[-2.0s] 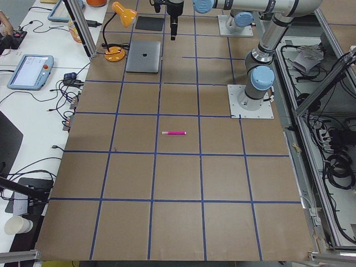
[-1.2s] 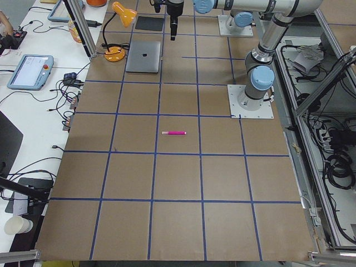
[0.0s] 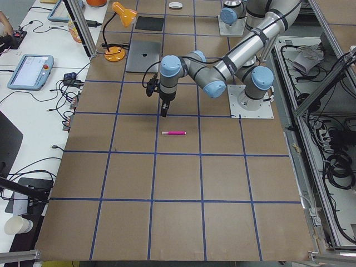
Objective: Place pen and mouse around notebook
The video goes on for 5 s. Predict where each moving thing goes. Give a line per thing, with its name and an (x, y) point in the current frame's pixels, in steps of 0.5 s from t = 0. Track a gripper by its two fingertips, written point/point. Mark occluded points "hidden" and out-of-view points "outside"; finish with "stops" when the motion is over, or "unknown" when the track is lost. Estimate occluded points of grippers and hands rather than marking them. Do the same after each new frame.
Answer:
pink pen: (174, 133) (174, 133) (174, 133) (173, 120) (172, 104) (172, 85) (174, 67) (176, 63) (179, 58) stops
right gripper: (164, 117)/(164, 115) (168, 134)/(168, 131) (171, 136)/(171, 132) (171, 122)/(171, 119) (171, 106)/(170, 103) (172, 86)/(170, 84) (174, 69)/(172, 68) (177, 64)/(174, 63) (180, 59)/(177, 59) (179, 54)/(176, 53) (175, 49)/(174, 47)

